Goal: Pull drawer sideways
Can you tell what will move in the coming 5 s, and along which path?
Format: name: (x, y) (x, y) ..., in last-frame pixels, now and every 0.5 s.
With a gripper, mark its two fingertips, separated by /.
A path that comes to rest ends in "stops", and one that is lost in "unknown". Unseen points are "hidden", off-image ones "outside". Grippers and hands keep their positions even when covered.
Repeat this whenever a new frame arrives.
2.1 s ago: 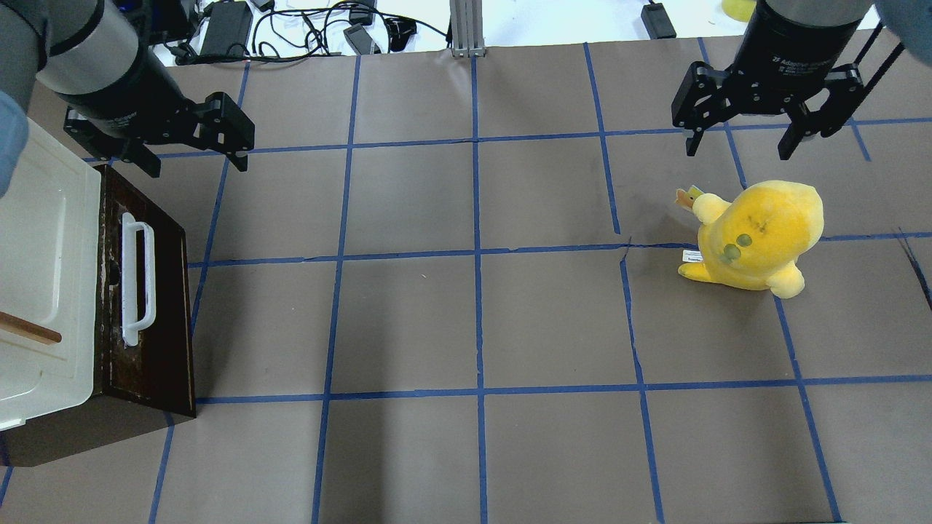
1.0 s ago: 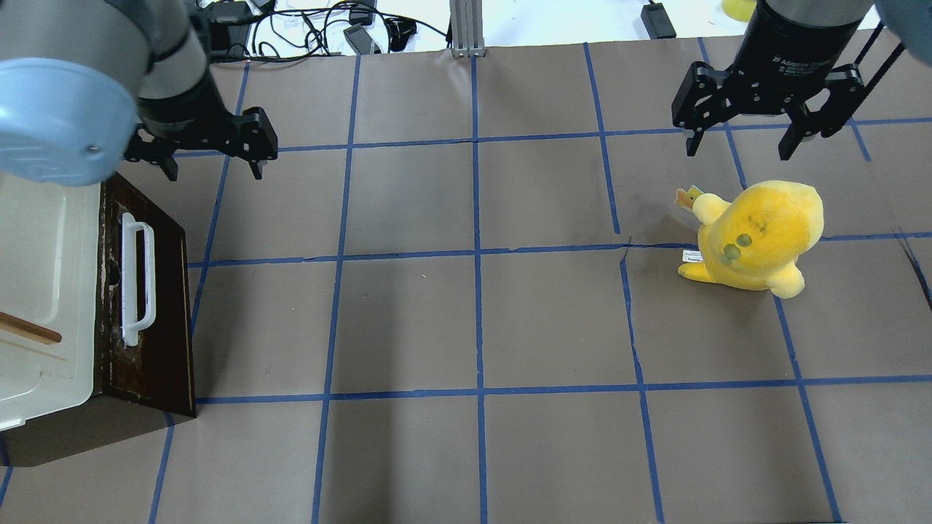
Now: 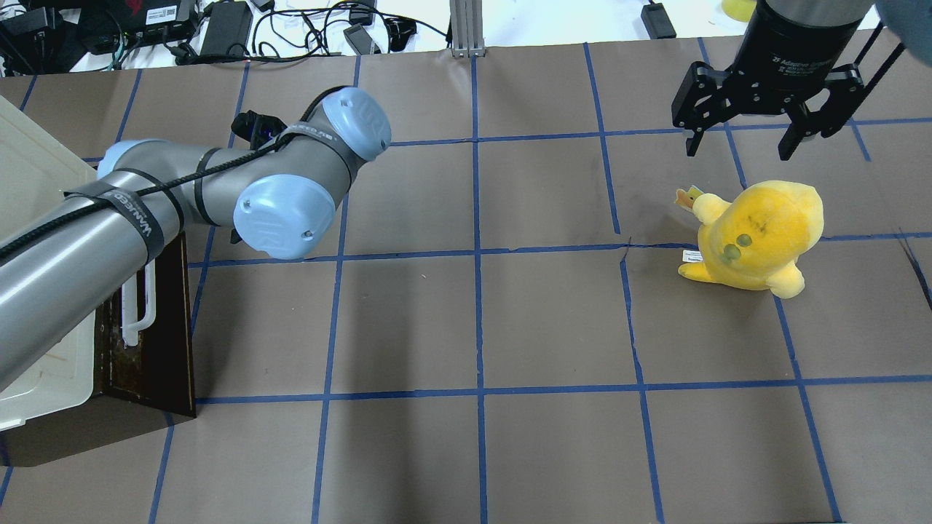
robot's left gripper: (169, 217)/(230, 236) (149, 232)/(204, 255) (139, 237)/(192, 259) (132, 236)/(177, 255) (127, 237)/(164, 255) (121, 245)/(153, 261) (123, 247)/(151, 261) (127, 249)/(150, 261) (133, 253)/(146, 260) (136, 253)/(146, 258) (143, 247)/(154, 252)

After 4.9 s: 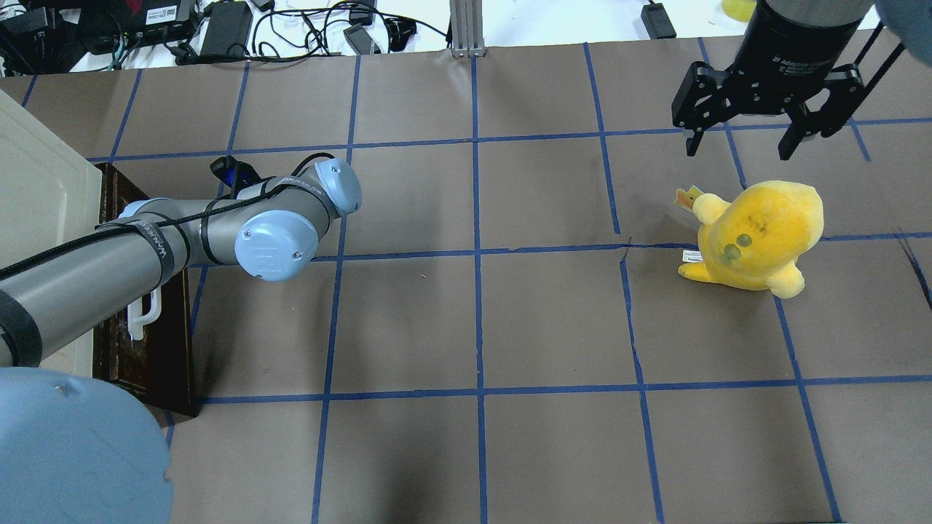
dark wooden drawer with white handle: (116, 285) (128, 284) (134, 283) (139, 283) (144, 282) (150, 281) (153, 279) (159, 278) (162, 277) stops
robot's left gripper: (140, 249)/(151, 254) (157, 245)/(167, 250) (163, 245)/(174, 250) (171, 245)/(181, 250) (180, 243)/(190, 248) (189, 239)/(199, 244) (198, 237)/(208, 242) (202, 236)/(212, 241) (205, 231)/(215, 237) (213, 229)/(223, 234) (218, 229)/(228, 234)

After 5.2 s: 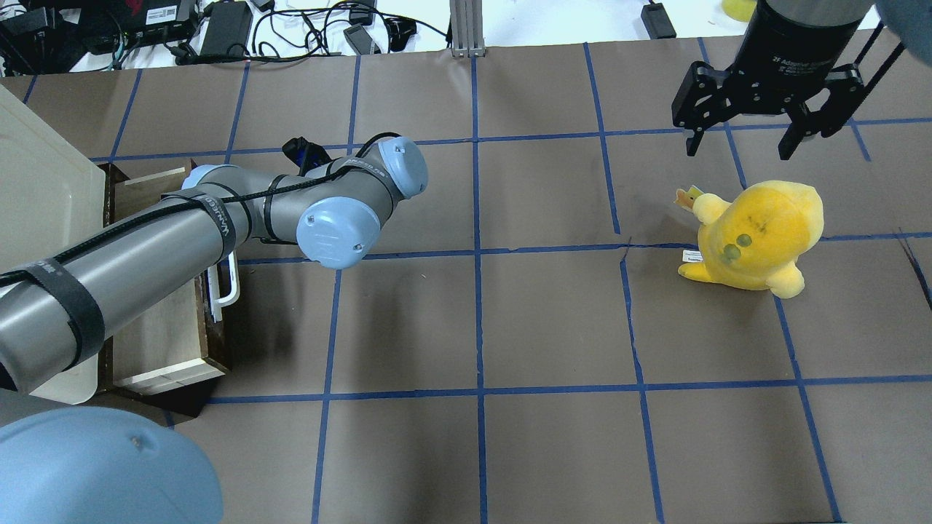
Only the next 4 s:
robot's left gripper: (218, 229)/(228, 234) (219, 228)/(229, 233) (216, 218)/(252, 238) (240, 194)/(299, 218) (242, 173)/(313, 184) (200, 185)/(277, 182) (194, 192)/(270, 194) stops

